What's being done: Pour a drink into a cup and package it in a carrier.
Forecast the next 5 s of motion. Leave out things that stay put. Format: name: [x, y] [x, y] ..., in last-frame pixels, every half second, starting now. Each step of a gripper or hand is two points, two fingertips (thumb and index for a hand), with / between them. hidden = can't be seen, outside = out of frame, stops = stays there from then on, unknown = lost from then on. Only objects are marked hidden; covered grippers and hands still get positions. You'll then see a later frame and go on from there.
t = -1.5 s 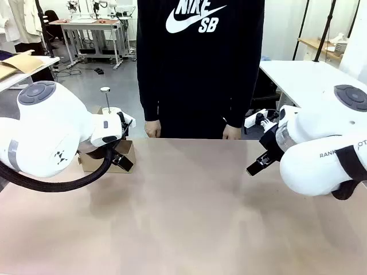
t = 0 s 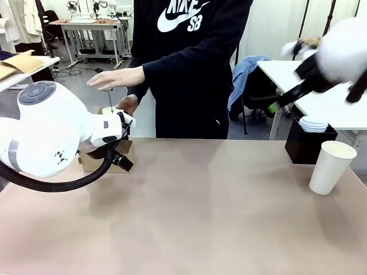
white paper cup: [331, 167] [331, 167] [331, 167] [331, 167] [331, 167] [331, 167] [330, 167] [328, 166] [327, 166] [324, 165] [323, 164]
glass French press: [117, 125] [118, 125] [118, 125] [119, 125] [119, 125] [119, 125] [119, 125] [120, 123] [122, 109] [125, 79] [131, 77]
hand on the left: [119, 106]/[123, 112] [120, 106]/[124, 112] [120, 106]/[125, 113] [121, 107]/[126, 113] [122, 108]/[127, 114] [123, 108]/[127, 115] [125, 108]/[129, 114] [126, 106]/[130, 112] [126, 92]/[128, 99] [123, 62]/[121, 68] [127, 57]/[123, 64]
hand on the right: [99, 89]/[87, 84] [101, 93]/[89, 89] [103, 98]/[92, 94] [106, 102]/[94, 99] [109, 105]/[96, 102] [112, 107]/[99, 105] [114, 108]/[101, 106] [116, 104]/[102, 102] [120, 89]/[106, 86] [128, 53]/[114, 49] [136, 51]/[122, 45]
robot's right gripper: [287, 104]/[270, 112] [356, 91]/[353, 98] outside outside outside [359, 156]/[364, 173] [353, 157]/[356, 174] [340, 159]/[343, 175] [328, 162]/[331, 178] [321, 158]/[321, 172] [314, 157]/[314, 169]

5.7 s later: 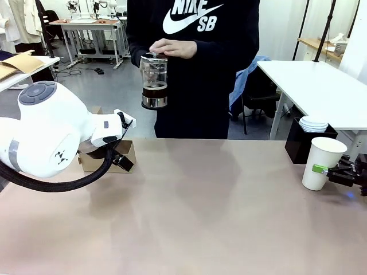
white paper cup: [322, 163] [305, 145] [260, 129] [243, 132] [237, 133] stops
glass French press: [154, 81] [171, 80] [182, 79] [194, 86] [206, 92] [217, 98] [219, 99] [220, 98] [220, 97] [215, 98] [187, 101]
hand on the left: [149, 60]/[146, 68] [164, 59]/[161, 69] [175, 57]/[171, 68] [188, 64]/[186, 74] [205, 69]/[203, 79] [224, 74]/[222, 84] [230, 74]/[227, 85] [233, 73]/[230, 85] [233, 72]/[229, 84] [221, 73]/[214, 86] [179, 81]/[177, 92]
hand on the right: [161, 53]/[150, 49] [178, 48]/[170, 49] [185, 41]/[185, 49] [198, 50]/[205, 59] [212, 61]/[224, 73] [227, 72]/[243, 89] [230, 74]/[245, 95] [232, 74]/[246, 98] [232, 73]/[246, 95] [219, 69]/[233, 81] [184, 73]/[188, 75]
robot's right gripper: [313, 157]/[313, 167] [309, 134]/[304, 144] [255, 123]/[246, 130] [235, 127]/[225, 133] stops

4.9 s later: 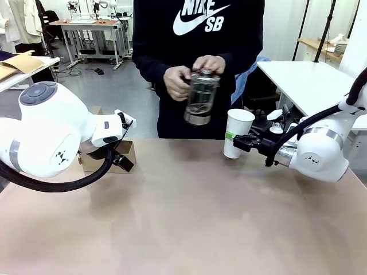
glass French press: [201, 97] [131, 119] [116, 127] stops
white plastic lid: [314, 120] [314, 120] [314, 120] [314, 120] [314, 120] [280, 108] [248, 102] [241, 114] stops
hand on the left: [190, 76]/[189, 88] [132, 101]/[129, 107] [124, 107]/[121, 113] [131, 116]/[126, 122] [166, 131]/[160, 134] [198, 132]/[197, 141] [225, 130]/[227, 146] [228, 127]/[228, 146] [220, 126]/[219, 144] [174, 126]/[175, 135] [129, 128]/[124, 132]
hand on the right: [194, 68]/[204, 70] [140, 96]/[121, 95] [118, 107]/[100, 106] [177, 89]/[174, 102] [298, 111]/[315, 112] [269, 99]/[279, 106] [239, 96]/[244, 107] [227, 110]/[232, 121] [228, 112]/[233, 122] [231, 114]/[235, 121] [215, 136]/[219, 139]

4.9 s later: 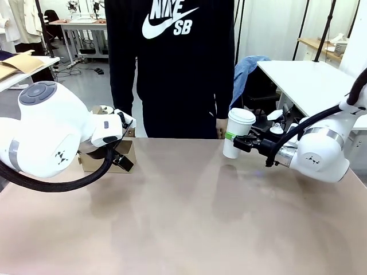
white paper cup: [237, 133] [238, 135] [243, 140] [247, 141] [250, 134] [253, 128] [259, 115] [275, 82] [278, 62] stops
glass French press: [116, 127] [116, 127] [124, 123] [166, 107] [205, 92] [243, 76] [276, 62] [290, 56] [312, 66] [320, 69] [321, 70]
white plastic lid: [242, 116] [243, 117] [248, 122] [252, 123] [255, 116] [258, 108] [264, 95] [283, 56] [288, 31] stops
hand on the left: [134, 135]/[130, 139] [112, 107]/[107, 111] [121, 103]/[115, 107] [162, 88]/[157, 95] [200, 78]/[196, 85] [239, 68]/[235, 74] [271, 57]/[269, 63] [282, 47]/[280, 52] outside outside outside
hand on the right: [218, 136]/[222, 139] [209, 137]/[213, 140] [217, 133]/[220, 135] [228, 119]/[225, 122] outside outside outside outside outside outside outside
robot's right gripper: [235, 128]/[226, 134] [235, 128]/[226, 134] [242, 135]/[233, 141] [244, 137]/[235, 143] [244, 137]/[235, 143] [250, 130]/[240, 136] [256, 112]/[247, 119] [273, 73]/[266, 82] [269, 57]/[265, 62] stops

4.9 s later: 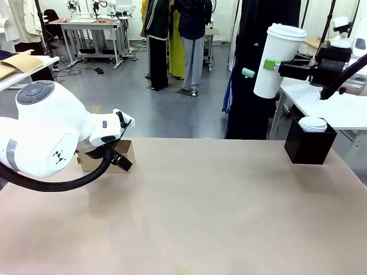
cardboard cup carrier: [106, 149] [106, 149] [106, 149] [106, 149] [106, 149] [106, 149] [106, 149] [105, 149] [124, 157] [157, 170] [184, 182]
white lidded cup: hidden hidden hidden [88, 143] [88, 143] [88, 143] [88, 143] [88, 143] [106, 149] [137, 160] [163, 172]
hand on the right: outside outside outside [257, 100]/[259, 103] [255, 100]/[258, 103] [253, 100]/[257, 103] [254, 100]/[257, 103] [241, 97]/[245, 100] [238, 96]/[241, 100] [243, 98]/[244, 102] [247, 102]/[247, 106]
robot's left gripper: [130, 170]/[112, 157] [129, 166]/[110, 154] [118, 135]/[93, 126] [112, 101]/[84, 98] [113, 114]/[93, 114] [108, 118]/[96, 117] [103, 120]/[100, 120] [102, 120]/[102, 120] [107, 113]/[106, 113] [141, 115]/[140, 115] [188, 148]/[187, 148]

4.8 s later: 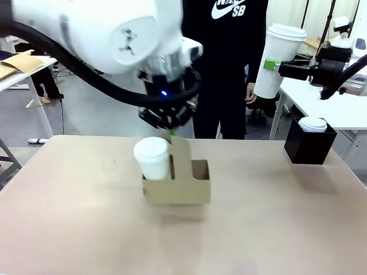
white paper cup: [276, 62] [276, 62] [276, 62] [276, 62] [270, 69] [248, 97] [231, 122] [225, 137] [220, 149] [218, 161] [219, 170]
white plastic lid: [287, 32] [287, 32] [287, 32] [287, 32] [280, 39] [256, 68] [236, 94] [229, 111] [224, 125] [222, 138] [222, 149]
cardboard cup carrier: [177, 177] [194, 189] stops
white lidded cup: [155, 167] [174, 180] [178, 183] stops
hand on the left: [196, 105]/[193, 110] outside outside outside [173, 133]/[170, 137] [166, 135]/[161, 139] [171, 135]/[167, 139] [176, 134]/[173, 138] [181, 134]/[178, 138] [184, 133]/[181, 137] [184, 133]/[181, 137]
hand on the right: [247, 99]/[247, 103] [247, 106]/[248, 110] [245, 112]/[246, 117] [243, 118]/[243, 123] [239, 126]/[238, 131] [239, 131]/[239, 136] outside outside outside outside outside
robot's left gripper: [174, 135]/[173, 135] [199, 155]/[198, 155] [206, 157]/[205, 157] [211, 154]/[197, 154] [204, 142]/[182, 141] [165, 130]/[137, 124] [136, 143]/[117, 131] [134, 146]/[117, 134] [118, 158]/[109, 144] stops
robot's right gripper: [270, 57]/[266, 62] [270, 57]/[266, 62] [270, 57]/[266, 62] [270, 57]/[266, 62] [264, 63]/[261, 68] [236, 90]/[240, 100] [212, 123]/[222, 134] [214, 125]/[224, 138] [208, 143]/[222, 160] [201, 153]/[214, 169] [202, 165]/[216, 180]

